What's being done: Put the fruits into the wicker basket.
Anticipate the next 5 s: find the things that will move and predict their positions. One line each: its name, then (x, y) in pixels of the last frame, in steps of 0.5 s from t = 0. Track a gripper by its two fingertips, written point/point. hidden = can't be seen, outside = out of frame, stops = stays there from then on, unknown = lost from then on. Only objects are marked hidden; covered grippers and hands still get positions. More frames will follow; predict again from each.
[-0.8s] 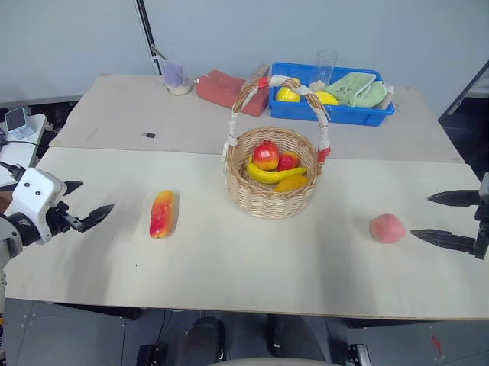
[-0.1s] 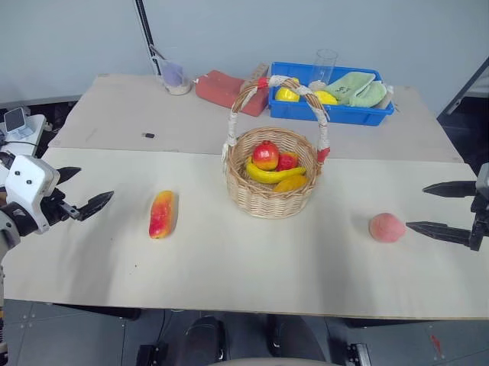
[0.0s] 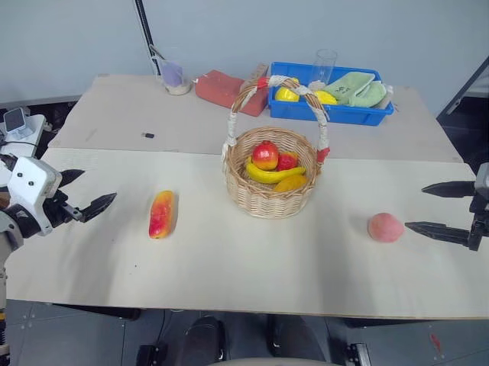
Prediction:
red and yellow mango: (162, 214) (162, 214) (162, 212) (161, 207) (202, 184) (269, 150) (266, 177) stops
pink peach: (387, 228) (387, 228) (387, 228) (387, 228) (387, 228) (387, 228) (387, 228) (387, 228) (388, 228) (366, 215) (270, 175)
left gripper: (85, 171)/(117, 193) (126, 199)/(156, 211) (146, 210)/(173, 216) (149, 210)/(171, 213) (189, 187)/(207, 195) (254, 149)/(268, 166) (254, 160)/(262, 199) (256, 175)/(255, 221) (257, 182)/(253, 230) (230, 176)/(230, 223) (214, 168)/(219, 213)
right gripper: (421, 190)/(404, 224) (363, 179)/(355, 219) (318, 171)/(318, 218) (301, 169)/(304, 218) (309, 168)/(309, 217) (336, 169)/(329, 215) (387, 196)/(367, 230) (408, 203)/(380, 224) (399, 215)/(376, 225) (371, 200)/(353, 217) (277, 158)/(260, 177)

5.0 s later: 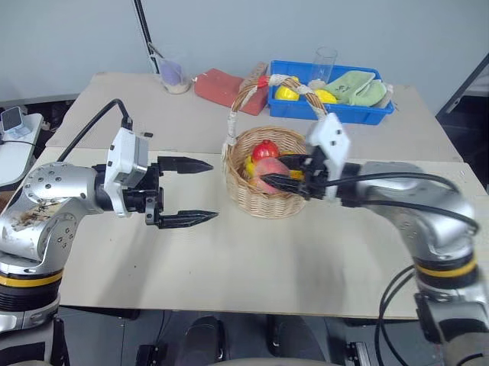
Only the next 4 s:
red and yellow mango: (267, 180) (267, 180) (267, 180) (267, 180) (290, 170) (329, 154) (334, 155) (335, 156) (338, 158)
pink peach: (270, 175) (249, 168) (240, 169) (240, 169) (268, 157) (314, 137) (319, 138) stops
wicker basket: (273, 164) (273, 164) (273, 164) (273, 164) (299, 156) (343, 142) (348, 142) stops
left gripper: (214, 168)/(219, 213) (214, 161)/(222, 207) (220, 162)/(227, 208) (223, 161)/(230, 207) (228, 155)/(236, 200) (234, 144)/(244, 188) (214, 154)/(226, 194) (174, 176)/(190, 211) (144, 188)/(164, 218)
right gripper: (277, 158)/(260, 177) (272, 131)/(248, 161) (337, 160)/(313, 189) (322, 151)/(302, 167) (343, 147)/(327, 152) (389, 145)/(375, 142) (391, 156)/(376, 162) (387, 172)/(371, 195) (384, 178)/(368, 212)

